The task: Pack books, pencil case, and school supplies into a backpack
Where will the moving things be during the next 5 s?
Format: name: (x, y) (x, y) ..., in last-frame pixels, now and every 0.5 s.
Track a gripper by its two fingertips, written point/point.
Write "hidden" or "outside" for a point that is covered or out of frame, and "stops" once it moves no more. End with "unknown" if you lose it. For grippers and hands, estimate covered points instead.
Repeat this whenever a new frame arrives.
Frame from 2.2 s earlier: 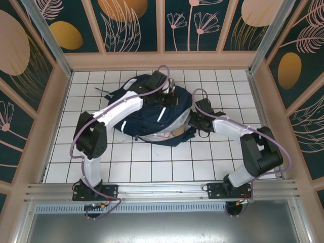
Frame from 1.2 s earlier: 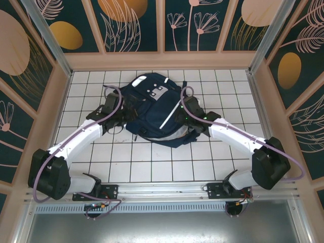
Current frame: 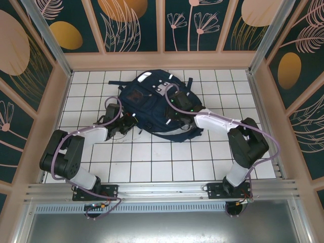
navy blue backpack: (161, 105) (165, 103) (168, 102) (168, 101) (168, 101) (165, 101) (158, 100) (155, 100) (153, 99) (151, 99) (142, 102)
robot's left gripper: (138, 122)/(138, 122) (148, 123)/(148, 123) (151, 123)/(152, 123) (151, 123)/(152, 123) (151, 123)/(151, 123) (144, 120)/(144, 119) (127, 113)/(128, 113) (132, 121)/(134, 117) (153, 132)/(156, 127) (150, 129)/(150, 128) (119, 121)/(119, 121)
robot's right gripper: (177, 109)/(185, 109) (187, 102)/(196, 102) (170, 123)/(178, 123) (162, 126)/(170, 126) (167, 124)/(167, 124) (182, 126)/(182, 126) (187, 127)/(187, 127) (177, 127)/(177, 127) (172, 128)/(172, 128) (172, 127)/(173, 127) (173, 125)/(173, 125)

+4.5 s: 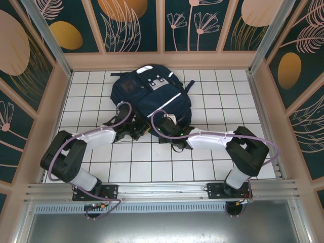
navy blue backpack: (151, 99) (142, 102) (140, 102) (139, 101) (137, 101) (134, 102) stops
robot's left gripper: (150, 129)/(150, 128) (119, 122)/(119, 121) (111, 123)/(115, 116) (133, 134)/(137, 127) (131, 129)/(131, 129) (116, 128)/(116, 128) stops
robot's right gripper: (172, 127)/(173, 127) (173, 125)/(173, 125) (159, 125)/(159, 125) (150, 128)/(150, 128) (152, 128)/(152, 128) (181, 111)/(181, 111) (189, 102)/(189, 102) (172, 115)/(177, 114) (166, 118)/(170, 117) (176, 112)/(176, 112) (174, 114)/(178, 114)

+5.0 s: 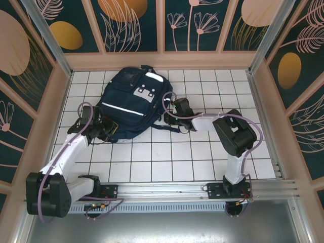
navy blue backpack: (134, 102) (135, 99) (136, 97) (136, 96) (136, 94) (135, 96) (138, 99) (143, 101) stops
robot's left gripper: (118, 127)/(118, 127) (114, 122)/(114, 122) (114, 119)/(114, 119) (115, 119)/(115, 119) (116, 117)/(116, 117) (114, 120)/(114, 120) (134, 124)/(134, 124) (154, 125)/(166, 113) (98, 107)/(115, 96) (78, 120)/(95, 112) (84, 113)/(102, 108)
robot's right gripper: (174, 114)/(178, 114) (165, 115)/(171, 115) (162, 113)/(166, 112) (165, 112)/(165, 112) (172, 107)/(172, 107) (182, 101)/(192, 102) (192, 100)/(208, 102) (206, 104)/(224, 108) (224, 104)/(243, 110) (235, 111)/(253, 118) (230, 113)/(247, 119)

